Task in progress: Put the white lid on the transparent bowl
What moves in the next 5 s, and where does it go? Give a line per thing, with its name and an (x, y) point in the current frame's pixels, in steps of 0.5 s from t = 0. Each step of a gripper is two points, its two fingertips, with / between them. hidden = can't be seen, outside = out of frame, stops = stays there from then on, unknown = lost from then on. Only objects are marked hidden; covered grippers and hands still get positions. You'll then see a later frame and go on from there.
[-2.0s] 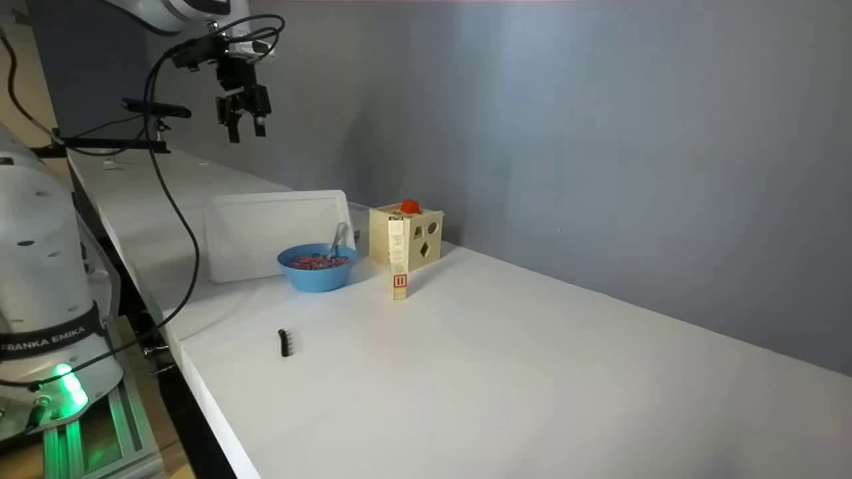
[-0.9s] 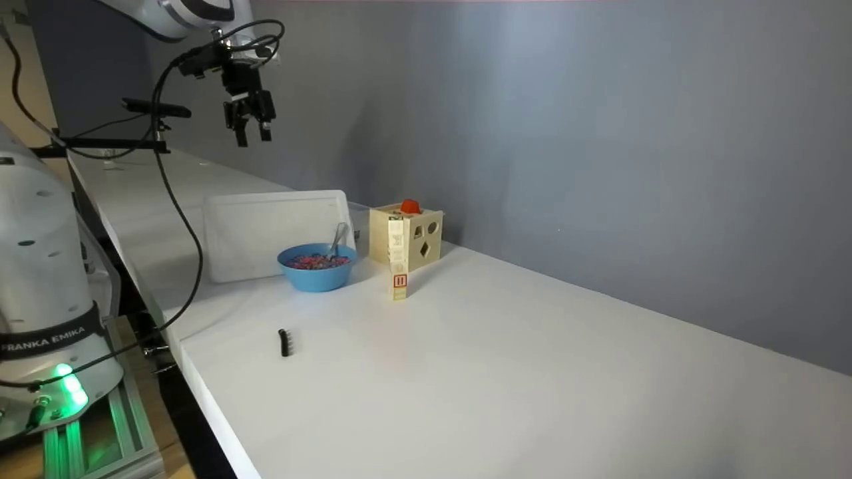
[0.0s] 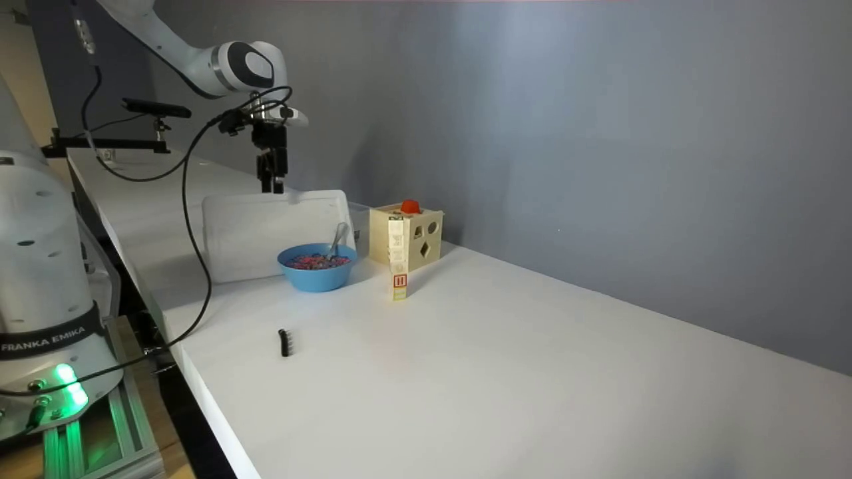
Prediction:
white rectangular lid: (280, 234) (279, 234) (276, 232) (260, 208) (281, 173) (286, 158) (283, 152) (288, 147) (297, 139) (304, 138) (306, 140)
gripper: (279, 193)/(269, 195) (281, 199)/(276, 200) (280, 193)/(278, 194) (265, 168)/(263, 170) (278, 130)/(277, 134) (282, 116)/(279, 120) stops

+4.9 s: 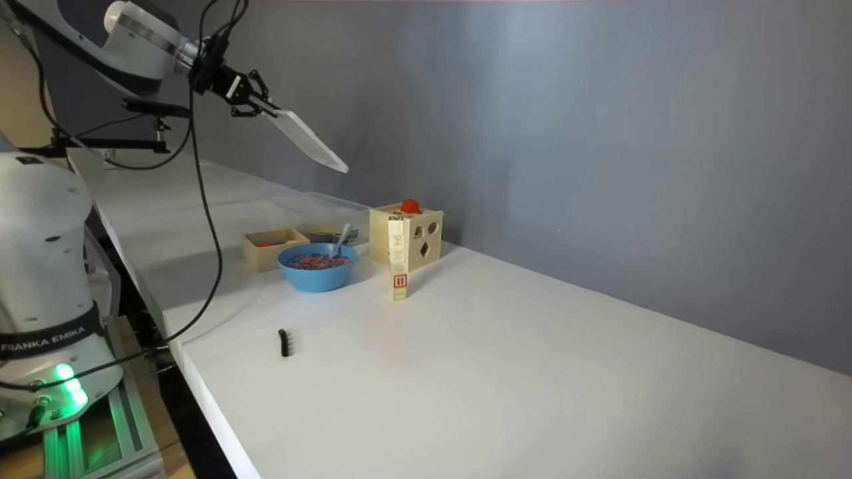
white rectangular lid: (305, 140) (310, 142) (311, 151) (307, 155) (308, 158) (313, 165) (319, 176) (322, 190) (321, 194) (314, 200) (312, 204)
gripper: (280, 111)/(278, 116) (285, 119)/(283, 124) (284, 126)/(282, 131) (279, 132)/(278, 137) (281, 136)/(279, 141) (283, 143)/(281, 148) (289, 156)/(288, 161) (291, 173)/(290, 178) (290, 178)/(289, 183) (286, 177)/(281, 198) (279, 175)/(268, 202)

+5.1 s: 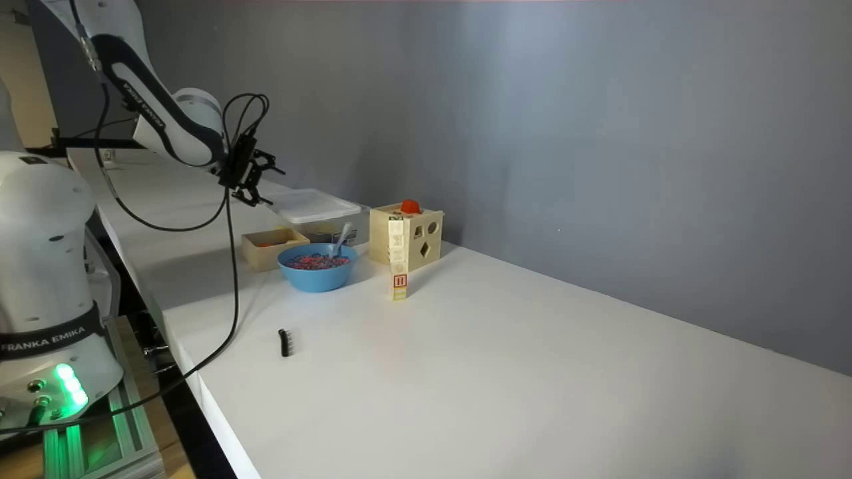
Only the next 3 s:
gripper: (283, 175)/(271, 202) (282, 179)/(265, 203) (298, 193)/(276, 216) (305, 203)/(281, 225) (316, 210)/(290, 229) (312, 200)/(286, 218) (320, 193)/(295, 210)

